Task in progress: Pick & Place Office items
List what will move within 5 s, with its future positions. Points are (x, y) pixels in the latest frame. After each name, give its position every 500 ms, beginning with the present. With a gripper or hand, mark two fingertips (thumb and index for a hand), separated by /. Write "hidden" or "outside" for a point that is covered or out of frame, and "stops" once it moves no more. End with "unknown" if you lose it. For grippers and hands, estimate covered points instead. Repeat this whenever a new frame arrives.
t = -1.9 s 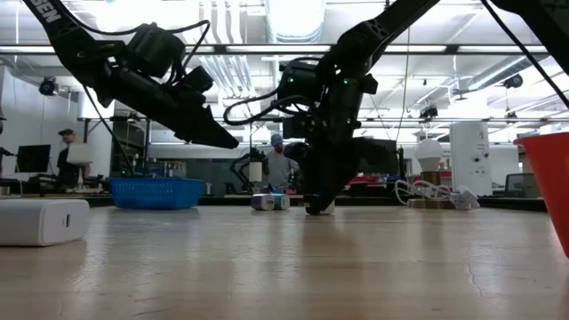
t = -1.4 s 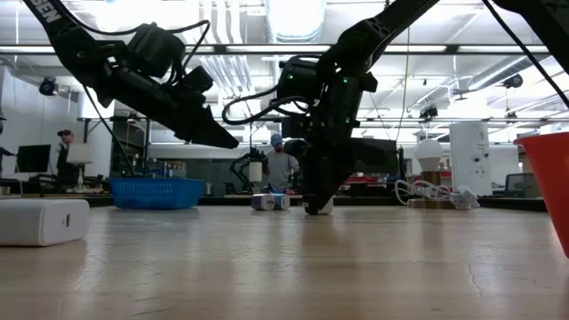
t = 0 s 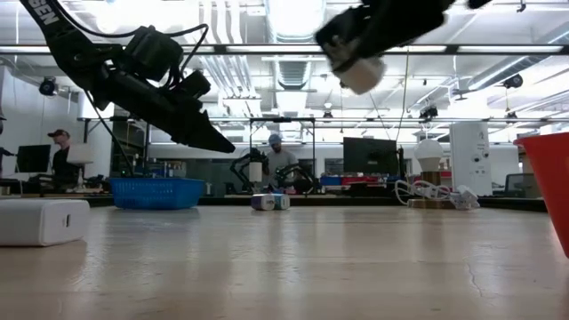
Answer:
small white charger: (359, 71) (505, 89) hidden hidden hidden hidden hidden hidden hidden hidden hidden
robot's left gripper: (232, 151)/(234, 151) (232, 150)/(235, 150) (232, 150)/(235, 150) (232, 150)/(235, 150) (232, 150)/(235, 150) (232, 150)/(235, 150) (232, 150)/(235, 150) (223, 167)/(220, 162) (192, 160)/(172, 146) (142, 159)/(106, 137) (106, 152)/(58, 118)
robot's right gripper: (355, 53)/(337, 65) (499, 46)/(463, 67) outside outside outside outside (428, 115)/(408, 116) (361, 136)/(348, 134) (377, 156)/(360, 154) (384, 160)/(365, 158) (386, 162)/(367, 160)

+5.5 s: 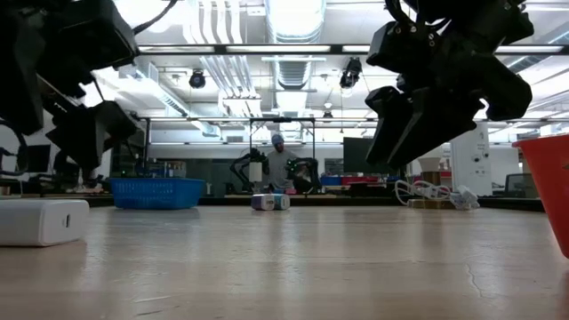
white USB-C charger: (37, 222) (33, 223) (37, 222) (46, 220) (97, 190) (212, 90) (349, 31) (452, 12) hidden hidden hidden
robot's left gripper: (94, 170)/(34, 135) (70, 233)/outside (100, 240)/(41, 242) (96, 238)/(54, 242) (138, 209)/(97, 212) (254, 79)/(228, 66) (393, 9)/outside outside outside outside outside
robot's right gripper: (391, 166)/(371, 163) (400, 174)/(379, 169) (401, 175)/(379, 170) (399, 173)/(378, 169) (382, 163)/(362, 160) (324, 123)/(321, 120) (323, 130)/(322, 127) (355, 131)/(356, 128) (369, 125)/(369, 123) stops

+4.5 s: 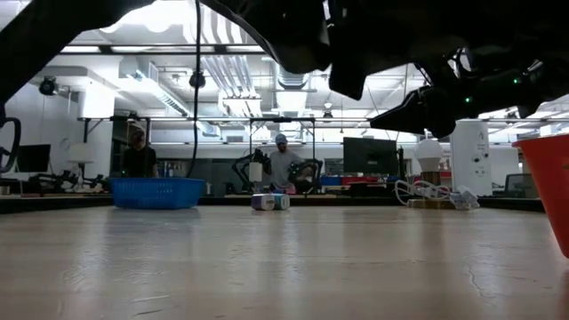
robot's left gripper: outside outside outside outside outside (565, 25)/outside (341, 60)/(330, 51) (208, 97)/(197, 92) (192, 106)/(182, 102) stops
robot's right gripper: (369, 126)/(370, 124) (367, 124)/(368, 122) (368, 125)/(369, 122) (368, 126)/(370, 123) (368, 126)/(370, 123) (369, 131)/(371, 128) (362, 123)/(362, 122) (331, 108)/(339, 111) (282, 165)/(290, 165) (270, 177)/(282, 175) (274, 191)/(286, 188)

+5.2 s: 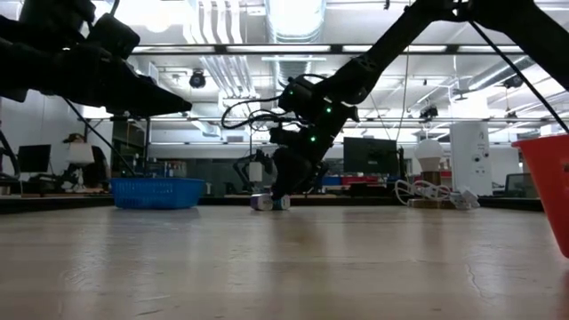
robot's right gripper: (272, 197)/(284, 194) (278, 199)/(288, 197) (278, 195)/(286, 195) (273, 178)/(281, 183) (277, 195)/(285, 197) (278, 196)/(284, 198) (278, 197)/(282, 199) (285, 194)/(285, 195) (288, 193)/(288, 193) (284, 184)/(284, 184) (279, 181)/(282, 184)

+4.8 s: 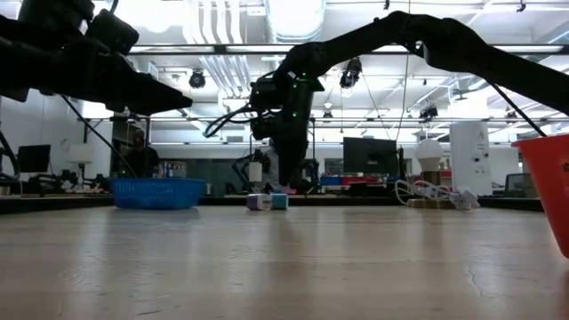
robot's left gripper: (192, 103)/(181, 97) (192, 103)/(181, 97) (195, 94)/(184, 86) (231, 127)/(227, 125) (262, 141)/(264, 137) (283, 175)/(286, 178) (274, 178)/(274, 183) (282, 197)/(279, 203) (282, 197)/(279, 203) (283, 196)/(282, 201) (284, 196)/(284, 196)
robot's right gripper: (282, 182)/(283, 184) (277, 179)/(281, 183) (282, 182)/(288, 187) (247, 101)/(250, 111) (278, 25)/(276, 38) (343, 54)/(338, 64) (363, 71)/(356, 78) (363, 75)/(356, 81) stops

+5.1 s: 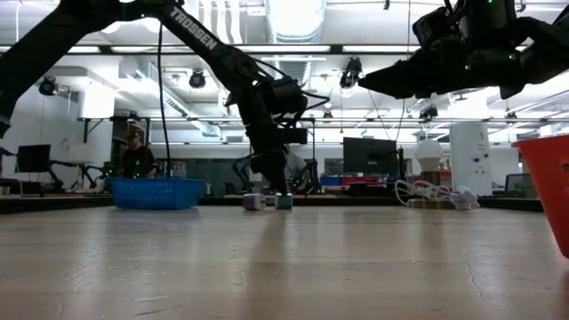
human hand: outside outside outside (18, 22)/(62, 84) (43, 44)/(77, 130) (53, 70)/(88, 163) (57, 97)/(96, 191) (62, 124)/(105, 219) (45, 105)/(85, 201) (27, 86)/(64, 183) (13, 71)/(48, 169)
robot's left gripper: (284, 196)/(284, 196) (282, 200)/(282, 200) (283, 178)/(283, 180) (278, 173)/(276, 181) (277, 188)/(274, 193) (280, 194)/(277, 200) (281, 195)/(277, 202) (282, 199)/(279, 204) (283, 202)/(279, 208) (284, 202)/(281, 206) (288, 181)/(286, 185)

